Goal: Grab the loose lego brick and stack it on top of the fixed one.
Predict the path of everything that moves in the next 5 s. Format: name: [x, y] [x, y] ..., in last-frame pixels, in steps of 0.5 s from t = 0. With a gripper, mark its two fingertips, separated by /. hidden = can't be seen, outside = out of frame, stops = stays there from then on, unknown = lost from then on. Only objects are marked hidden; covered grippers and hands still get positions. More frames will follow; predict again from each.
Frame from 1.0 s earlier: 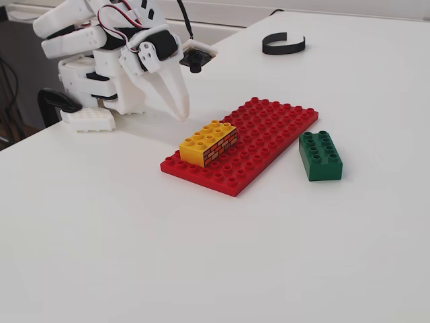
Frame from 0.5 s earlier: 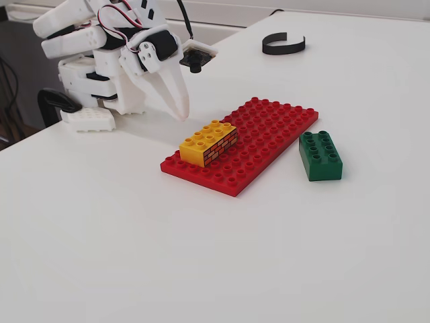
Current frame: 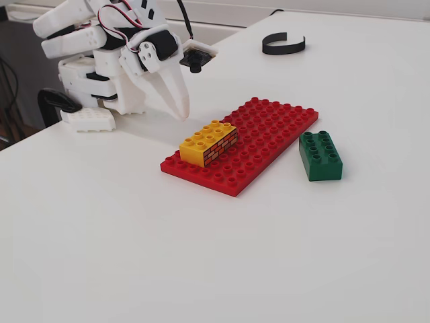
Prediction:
green lego brick: [320, 156] [320, 156] [320, 156] [320, 156] [320, 156] [307, 156] [293, 74] [218, 84] [208, 123] [199, 129] [207, 127]
white robot gripper: [181, 120]/[186, 118] [171, 79]/[175, 77] [222, 71]/[229, 68] [282, 110]/[304, 108] [282, 153]/[336, 149] [284, 162]/[329, 160] [270, 77]/[319, 79] [198, 85]/[233, 96] [191, 124]/[222, 134] [182, 131]/[212, 141] [190, 128]/[220, 139]

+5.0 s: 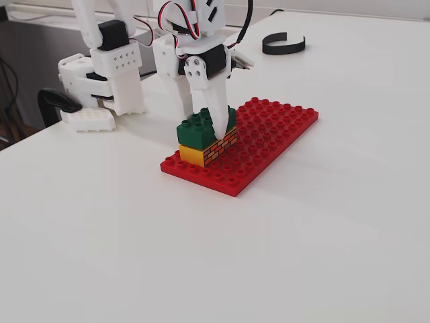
white robot gripper: [190, 128]/[220, 139] [190, 125]/[240, 138] [190, 117]/[265, 113] outside outside [185, 59]/[191, 55] [183, 93]/[188, 90] [181, 120]/[185, 118] stops

